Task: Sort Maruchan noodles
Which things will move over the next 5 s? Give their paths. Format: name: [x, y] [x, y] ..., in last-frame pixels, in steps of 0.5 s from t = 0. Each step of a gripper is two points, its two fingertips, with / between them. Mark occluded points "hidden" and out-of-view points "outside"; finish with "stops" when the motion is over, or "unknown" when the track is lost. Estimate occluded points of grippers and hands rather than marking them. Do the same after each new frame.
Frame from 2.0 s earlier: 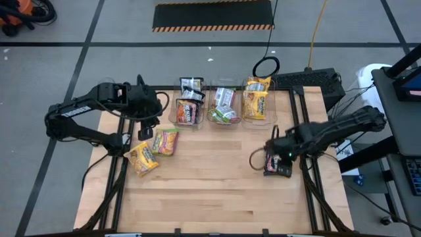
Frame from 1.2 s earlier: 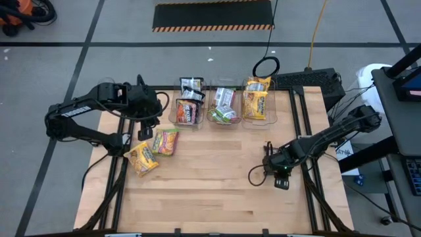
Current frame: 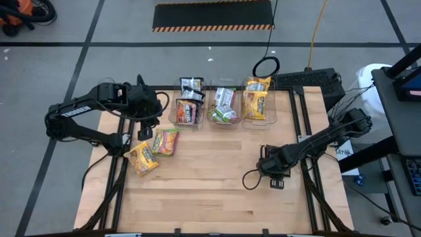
robot's right gripper: [274, 175]/[274, 171] [274, 180]/[274, 176] [272, 179]/[272, 175] [271, 178]/[272, 174] [272, 183]/[272, 179] [274, 185]/[274, 181] [283, 186]/[283, 182] [284, 187]/[284, 182] [282, 191]/[282, 188] [266, 196]/[265, 194] [268, 190]/[269, 188]

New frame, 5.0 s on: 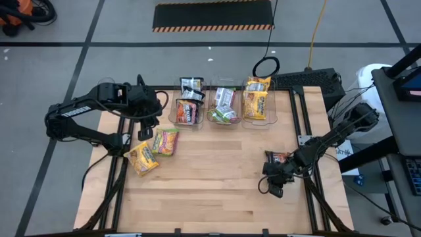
robot's right gripper: [268, 190]/[269, 188] [251, 192]/[251, 190] [260, 185]/[260, 183] [287, 188]/[287, 186] [289, 188]/[289, 186] [287, 189]/[287, 187] [275, 185]/[276, 184] [279, 183]/[280, 182] [285, 186]/[285, 184] [281, 187]/[281, 185] [262, 194]/[262, 192]

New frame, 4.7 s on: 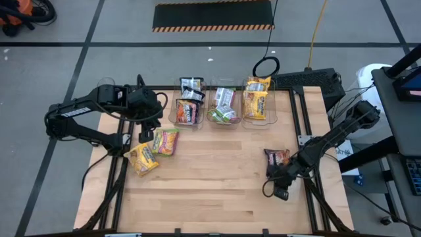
robot's right gripper: [274, 193]/[274, 191] [262, 189]/[262, 188] [274, 187]/[274, 185] [274, 184]/[274, 182] [281, 177]/[280, 175] [280, 183]/[280, 181] [281, 181]/[281, 179] [282, 181]/[282, 178] stops

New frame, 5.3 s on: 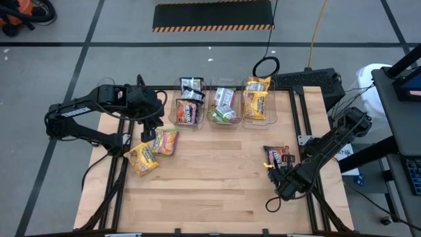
black noodle packet: [279, 161] [279, 161] [279, 161] [279, 161] [280, 158] [281, 154] [281, 152] [276, 156] [270, 160] [255, 163] [236, 152]
robot's right gripper: [282, 176]/[282, 174] [278, 176]/[278, 173] [277, 177]/[277, 175] [278, 176]/[277, 174] [279, 171]/[279, 169] [279, 167]/[279, 165] [281, 163]/[281, 161] [281, 165]/[281, 165] [270, 167]/[270, 167] [256, 158]/[256, 158] [239, 146]/[239, 146]

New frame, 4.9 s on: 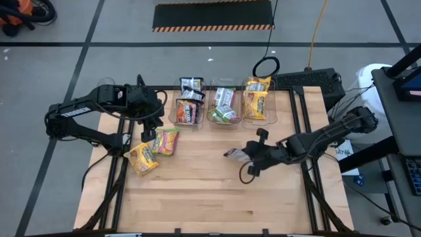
black noodle packet: [239, 155] [224, 140] [210, 129] [196, 118] [188, 110] [186, 113] [182, 118] stops
robot's left gripper: [163, 124]/[163, 126] [157, 126]/[157, 127] [154, 127]/[154, 128] [141, 126]/[141, 128] [128, 125]/[128, 126] [125, 124]/[126, 126] [125, 124]/[126, 126] [126, 124]/[126, 126] [136, 139]/[136, 140] [153, 152]/[152, 153] [152, 158]/[151, 160]
robot's right gripper: [242, 149]/[242, 149] [226, 132]/[226, 132] [206, 120]/[206, 120] [189, 107]/[189, 107] [186, 97]/[186, 97] [184, 103]/[184, 103] [185, 105]/[185, 105] [179, 117]/[179, 117] [176, 127]/[176, 123] [183, 121]/[183, 115] [194, 112]/[194, 104]

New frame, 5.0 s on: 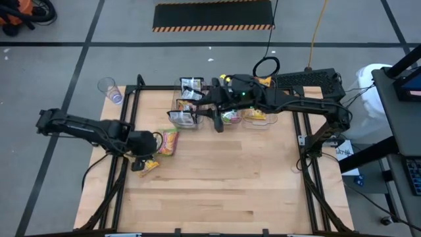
robot's left gripper: [152, 158]/[151, 160] [166, 161]/[166, 162] [169, 157]/[169, 159] [168, 157]/[168, 158] [168, 157]/[168, 158] [168, 161]/[168, 162] [167, 159]/[167, 160] [163, 157]/[163, 158] [149, 151]/[149, 153] [141, 148]/[141, 150] [138, 147]/[139, 148]
robot's right gripper: [194, 112]/[194, 104] [195, 113]/[195, 106] [195, 113]/[195, 106] [195, 113]/[195, 106] [195, 113]/[195, 106] [195, 113]/[195, 106] [195, 113]/[195, 106] [195, 114]/[195, 107] [190, 126]/[190, 120] [178, 146]/[177, 139] [169, 158]/[168, 153]

